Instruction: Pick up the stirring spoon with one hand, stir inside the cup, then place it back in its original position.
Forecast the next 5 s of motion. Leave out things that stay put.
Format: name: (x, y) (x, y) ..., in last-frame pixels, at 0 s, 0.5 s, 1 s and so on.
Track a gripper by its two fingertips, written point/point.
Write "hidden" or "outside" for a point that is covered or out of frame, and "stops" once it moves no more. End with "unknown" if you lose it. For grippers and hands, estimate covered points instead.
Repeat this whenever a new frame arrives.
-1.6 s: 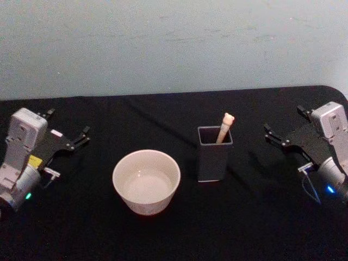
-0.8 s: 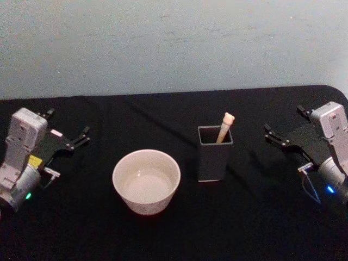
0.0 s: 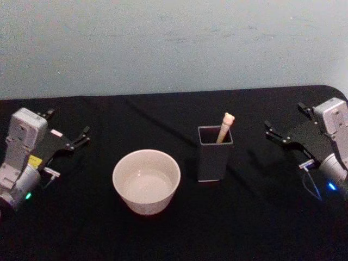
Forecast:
robot's right gripper: (269, 123)/(301, 106) (268, 133)/(297, 113) (248, 145)/(274, 123) (231, 137)/(256, 118) (220, 131)/(244, 115) (216, 130)/(240, 114) (216, 130)/(240, 114) (216, 129)/(240, 114) (217, 128)/(239, 114) (223, 125)/(234, 117) (226, 123)/(232, 120)

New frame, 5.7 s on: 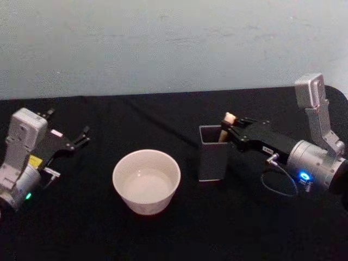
metal spoon with cream handle: (220, 144) (222, 133) (224, 122) (219, 108) (212, 93) (194, 119) (176, 144) (158, 170) (146, 173) (146, 162) (157, 155)
robot's right gripper: (226, 123)/(232, 120) (225, 123)/(231, 119) (232, 102)/(238, 98) (241, 75)/(246, 73) (225, 68)/(230, 66) (193, 92)/(198, 88) (172, 124)/(177, 118) (161, 147)/(166, 141) (145, 153)/(150, 147) (142, 138)/(147, 133) (161, 124)/(166, 120)

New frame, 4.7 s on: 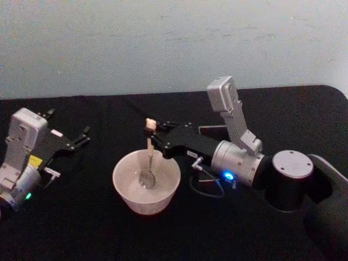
metal spoon with cream handle: (149, 155) (163, 155) (162, 164) (145, 169) (140, 157) (154, 147) (165, 158) (159, 169) (143, 171) (139, 157) (150, 148)
robot's right gripper: (149, 129)/(155, 124) (167, 126)/(172, 121) (166, 143)/(170, 137) (146, 144)/(151, 139) (139, 132)/(145, 127) (154, 121)/(159, 116) (167, 132)/(172, 127) (162, 147)/(167, 141) (142, 150)/(147, 144) (137, 133)/(143, 128) (150, 123)/(156, 118)

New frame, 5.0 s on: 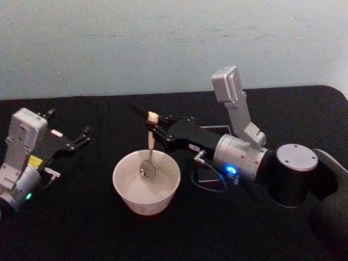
metal spoon with cream handle: (150, 148) (169, 154) (162, 170) (144, 169) (139, 158) (154, 148) (163, 156) (157, 169) (147, 161) (152, 153) (160, 141)
robot's right gripper: (150, 123)/(156, 118) (170, 130)/(175, 125) (165, 147)/(170, 141) (144, 148)/(149, 143) (139, 132)/(144, 127) (155, 119)/(161, 115) (171, 130)/(176, 126) (159, 147)/(164, 142) (147, 135)/(153, 130) (154, 127)/(160, 123) (164, 115)/(170, 111)

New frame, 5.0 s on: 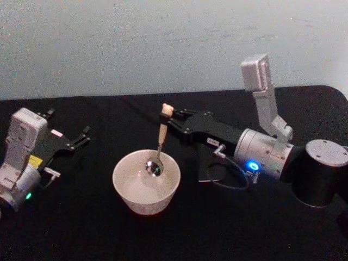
metal spoon with cream handle: (160, 141) (179, 115) (202, 109) (226, 103) (226, 116) (222, 132) (221, 141) stops
robot's right gripper: (164, 115)/(170, 111) (187, 87)/(193, 84) (224, 67)/(230, 64) (242, 72)/(247, 69) (237, 90)/(242, 88) (230, 109)/(236, 106) (228, 120)/(234, 118) (228, 124)/(233, 121) (228, 124)/(233, 122) (224, 126)/(235, 120) (219, 128)/(241, 118)

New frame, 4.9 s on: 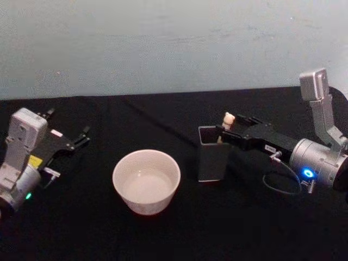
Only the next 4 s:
robot's right gripper: (220, 128)/(239, 118) (218, 129)/(242, 117) (231, 94)/(257, 87) (249, 110)/(281, 102) (252, 138)/(282, 129) stops

